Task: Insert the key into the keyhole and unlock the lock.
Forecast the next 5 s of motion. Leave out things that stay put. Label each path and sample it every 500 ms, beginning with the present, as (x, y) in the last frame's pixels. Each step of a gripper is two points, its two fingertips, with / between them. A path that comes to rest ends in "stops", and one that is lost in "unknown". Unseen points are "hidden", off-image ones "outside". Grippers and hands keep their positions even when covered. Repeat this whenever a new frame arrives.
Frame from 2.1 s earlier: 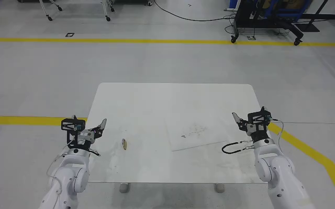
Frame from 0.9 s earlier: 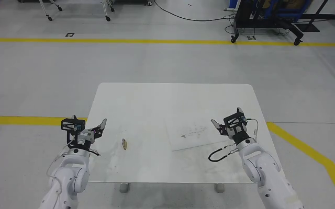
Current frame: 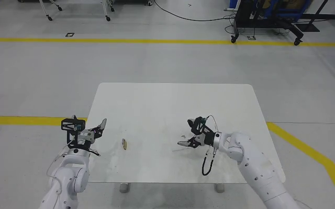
small silver key: (183, 136) (183, 136) hidden hidden hidden hidden (173, 127) (174, 128) (176, 129) (182, 125) (186, 118)
robot's left gripper: (75, 117)/(109, 120) (75, 117)/(109, 120) (75, 117)/(109, 120) (75, 117)/(109, 120) (75, 117)/(109, 120) (75, 117)/(109, 120) (96, 109)/(127, 120) (132, 106)/(155, 124) (149, 110)/(166, 132) (150, 111)/(167, 132) (140, 94)/(162, 112)
robot's right gripper: (178, 145)/(189, 121) (182, 142)/(185, 129) (181, 140)/(183, 134) (181, 134)/(181, 134) (176, 127)/(176, 127) (176, 126)/(176, 126) (172, 127)/(172, 127) (172, 128)/(172, 127) (176, 127)/(176, 127) (179, 123)/(179, 123) (188, 117)/(188, 116)

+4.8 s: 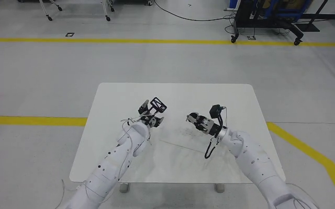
small silver key: (187, 119) (185, 116) (188, 111) (195, 106) (183, 114) (177, 118) (175, 120) (174, 120) (174, 120) (174, 120) (173, 117)
robot's left gripper: (145, 102)/(165, 120) (135, 93)/(160, 109) (146, 106)/(155, 112) (160, 116)/(163, 122) (168, 116)/(169, 124) (172, 118)/(173, 122) (174, 121)/(174, 122) (172, 120)/(172, 120) (172, 119)/(173, 122) (173, 121)/(173, 121) (172, 118)/(172, 118)
robot's right gripper: (187, 116)/(187, 116) (188, 117)/(188, 116) (192, 104)/(192, 104) (198, 101)/(198, 101) (183, 111)/(183, 111) (177, 115)/(177, 115) (176, 117)/(176, 117) (176, 118)/(176, 118) stops

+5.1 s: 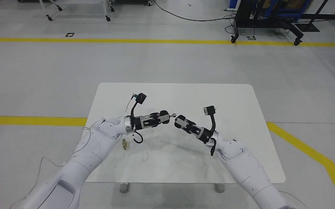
small silver key: (172, 115) (174, 120) (174, 135) (175, 136) (176, 136) (182, 126) (187, 122) stops
brass padlock: (124, 144) (124, 144) (124, 144) (124, 144) (124, 144) (124, 144) (124, 144) (124, 144) (124, 144) (127, 137) (133, 125)
robot's left gripper: (170, 116)/(170, 116) (172, 120)/(172, 120) (172, 135)/(172, 135) (172, 135)/(173, 135) (174, 135)/(174, 135) (171, 129)/(173, 131) (164, 117)/(168, 123) (127, 127)/(147, 139) (120, 143)/(131, 145) (126, 142)/(128, 143) (129, 139)/(129, 139)
robot's right gripper: (177, 120)/(176, 119) (178, 125)/(179, 121) (180, 133)/(179, 131) (177, 134)/(176, 134) (176, 135)/(176, 135) (184, 125)/(184, 125) (190, 121)/(190, 121) stops

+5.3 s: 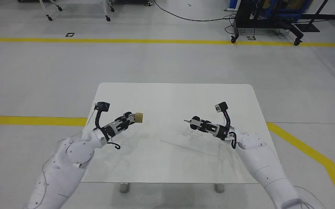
small silver key: (188, 121) (188, 121) (177, 104) (172, 108) (170, 109) (179, 109) (188, 116) (191, 118) (190, 118) (186, 119) (187, 117)
brass padlock: (137, 118) (159, 113) (164, 124) (162, 123) (162, 124) (166, 125) (176, 122) (181, 117) (182, 112) (182, 109) (182, 110)
robot's left gripper: (136, 115)/(136, 115) (159, 111)/(159, 111) (164, 122)/(164, 122) (165, 119)/(165, 119) (164, 121)/(164, 121) (169, 124)/(169, 124) (180, 118)/(180, 118) (181, 113)/(181, 113) (183, 104)/(183, 104) stops
robot's right gripper: (190, 121)/(190, 121) (190, 121)/(190, 121) (180, 105)/(180, 105) (165, 113)/(165, 113) (171, 110)/(171, 110) (182, 108)/(182, 108) (190, 118)/(190, 118) (191, 118)/(191, 118) (192, 121)/(192, 121) (189, 119)/(189, 119) (189, 117)/(189, 117)

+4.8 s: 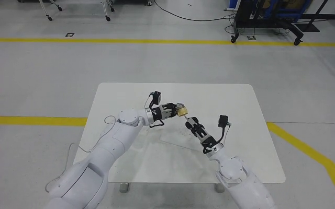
robot's right gripper: (188, 118)/(188, 118) (192, 116)/(192, 116) (191, 116)/(191, 116) (194, 113)/(194, 113) (190, 113)/(190, 113) (191, 117)/(191, 117) (187, 119)/(187, 119) (187, 118)/(187, 118) stops

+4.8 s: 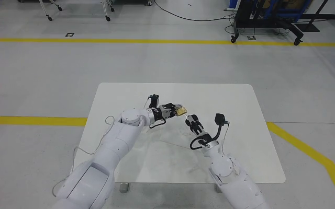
robot's right gripper: (188, 115)/(188, 116) (188, 115)/(188, 115) (188, 114)/(188, 114) (188, 113)/(188, 113) (188, 113)/(188, 113) (187, 113)/(187, 113) (184, 114)/(184, 114) (183, 113)/(183, 113) (184, 110)/(187, 116) (196, 109)/(192, 123) (196, 110)/(185, 131)

